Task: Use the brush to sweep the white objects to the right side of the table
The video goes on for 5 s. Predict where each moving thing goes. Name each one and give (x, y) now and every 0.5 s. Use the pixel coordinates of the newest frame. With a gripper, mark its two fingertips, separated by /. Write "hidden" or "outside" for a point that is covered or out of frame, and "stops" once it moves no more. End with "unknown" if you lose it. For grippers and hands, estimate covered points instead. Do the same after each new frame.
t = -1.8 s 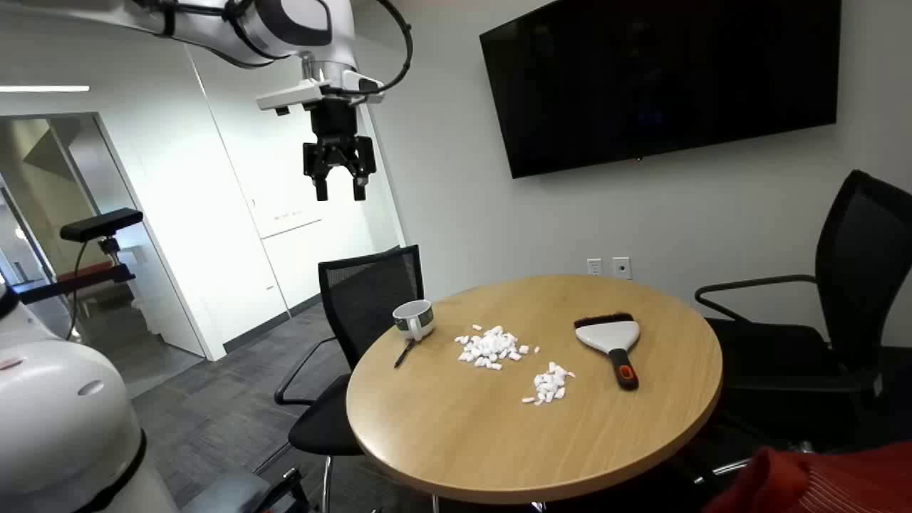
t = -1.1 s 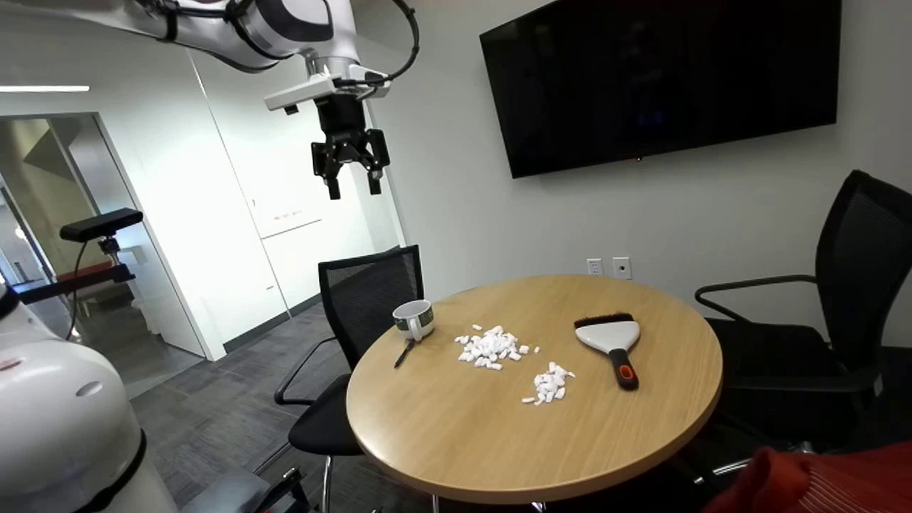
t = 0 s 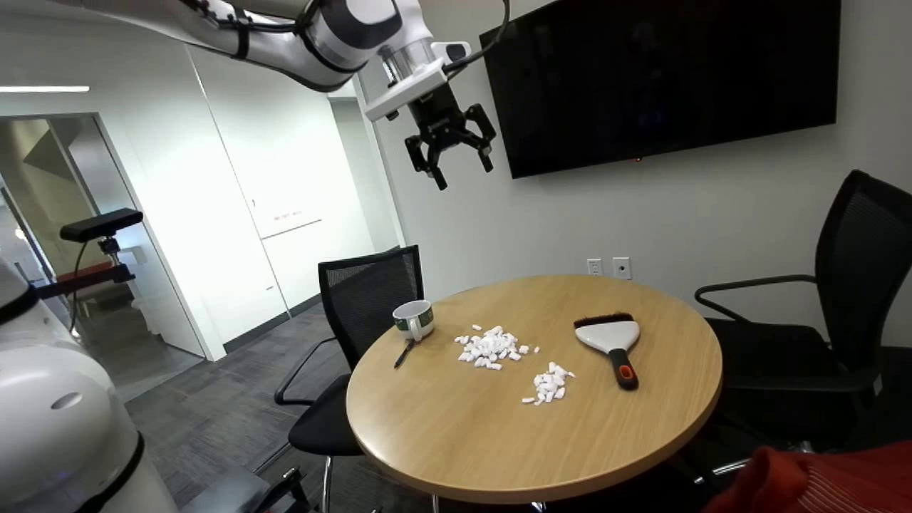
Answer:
gripper: (489, 171)/(447, 187) (559, 226)/(513, 242) (586, 261)/(538, 275) (592, 275)/(542, 287) (629, 323)/(580, 329) (640, 332)/(594, 338) (641, 342)/(596, 353) (641, 348)/(596, 360) stops

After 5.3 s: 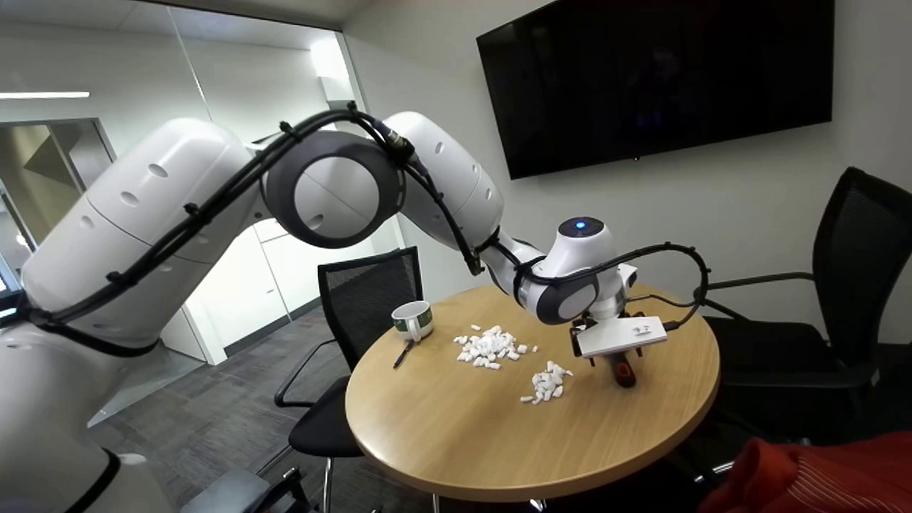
white and black hand brush: (610, 341) (610, 341) (610, 341) (610, 341) (617, 340) (611, 337) (584, 323) (557, 309) (526, 299) (482, 297) (466, 301)
gripper: (638, 354)/(596, 364) (648, 352)/(604, 362) (646, 352)/(604, 361) (645, 358)/(610, 365) (637, 360)/(620, 364) (633, 356)/(617, 360) (625, 328)/(609, 333) (601, 317)/(586, 324) (551, 294)/(539, 302) (508, 291)/(497, 298) (491, 293)/(481, 301)

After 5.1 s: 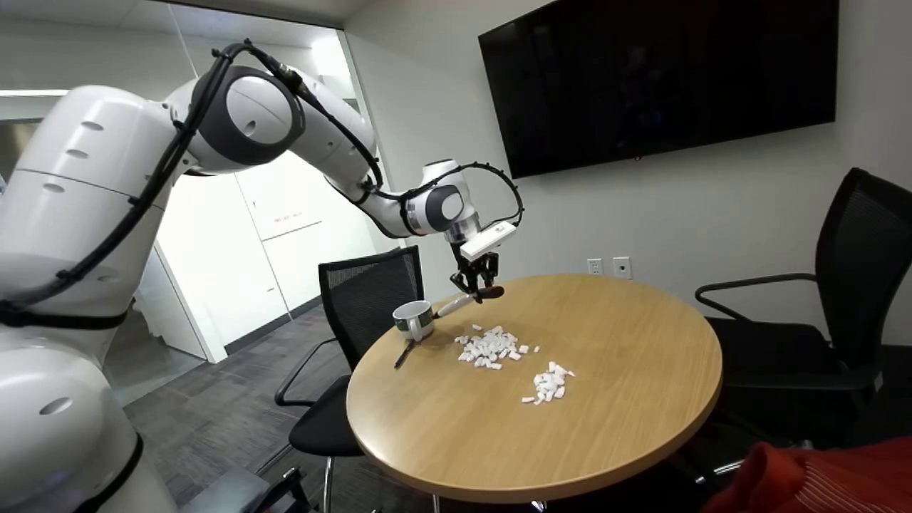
white and black hand brush: (465, 302) (473, 313) (480, 323) (491, 330) (506, 338) (532, 351) (546, 347) (521, 326) (477, 329) (477, 343) (505, 355)
pile of white foam pieces: (492, 346) (492, 346) (492, 347) (493, 353) (496, 361) (505, 374) (510, 379) (512, 380) (512, 380) (515, 383) (519, 387)
gripper: (491, 294)/(481, 301) (499, 305)/(488, 312) (505, 315)/(494, 322) (518, 321)/(507, 328) (533, 332)/(521, 339) (565, 347)/(550, 353) (585, 348)/(568, 355) (556, 312)/(543, 320) (502, 314)/(493, 322) (495, 327)/(487, 334) (536, 334)/(528, 342)

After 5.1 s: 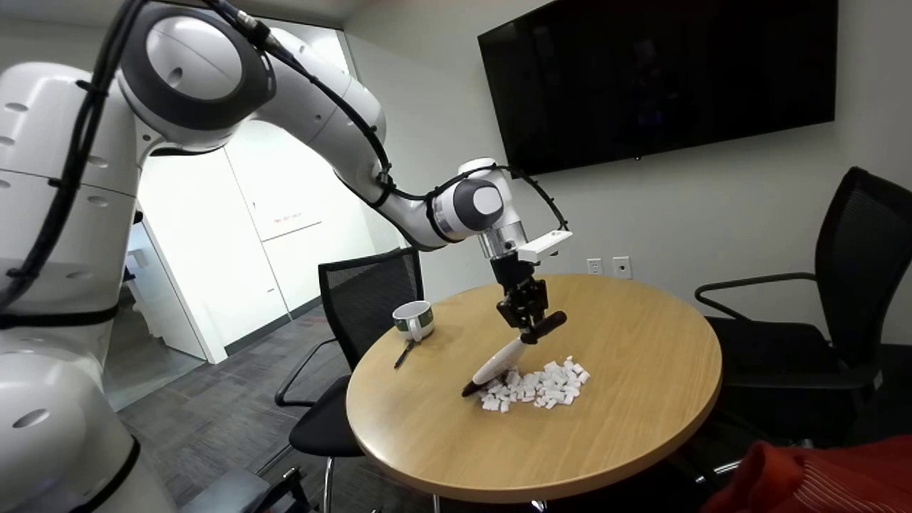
white and black hand brush: (509, 356) (562, 368) (549, 350) (510, 314) (534, 328) (557, 342) (572, 353) (536, 347) (499, 341) (463, 341) (462, 364)
pile of white foam pieces: (520, 388) (544, 401) (556, 405) (556, 405) (558, 405) (560, 406) (562, 406) (565, 408) stops
pile of white foam pieces: (559, 386) (580, 404) (594, 408) (594, 408) (595, 408) (595, 408) (596, 408) (600, 408) stops
gripper: (543, 335)/(534, 343) (605, 336)/(595, 345) (585, 325)/(577, 334) (539, 295)/(532, 304) (530, 302)/(522, 310) (552, 320)/(543, 328) (621, 327)/(611, 337) (614, 317)/(605, 326) (550, 307)/(543, 317) (491, 315)/(488, 323) (477, 330)/(480, 337)

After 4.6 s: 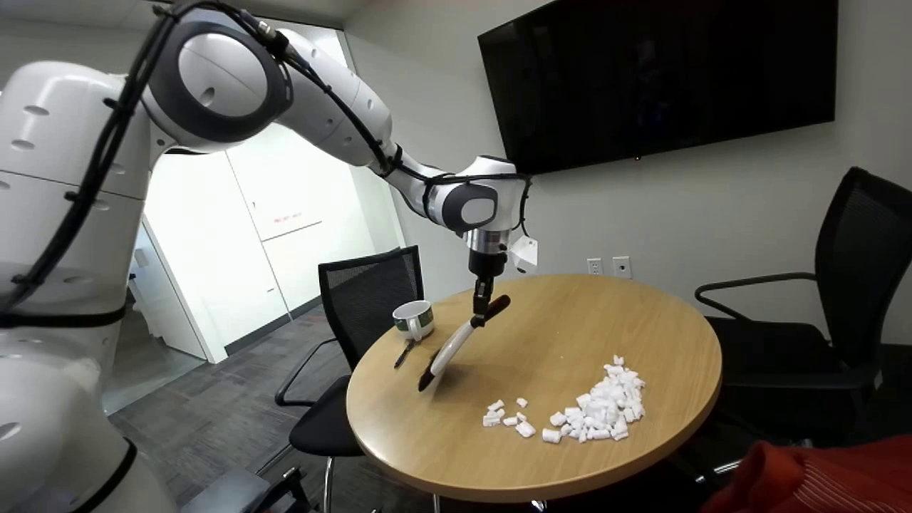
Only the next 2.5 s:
white and black hand brush: (456, 345) (463, 369) (479, 383) (484, 391) stops
gripper: (483, 317)/(481, 325) (483, 334)/(486, 340) (510, 352)/(518, 357) (516, 360)/(532, 370) (504, 338)/(516, 357) (499, 315)/(503, 333)

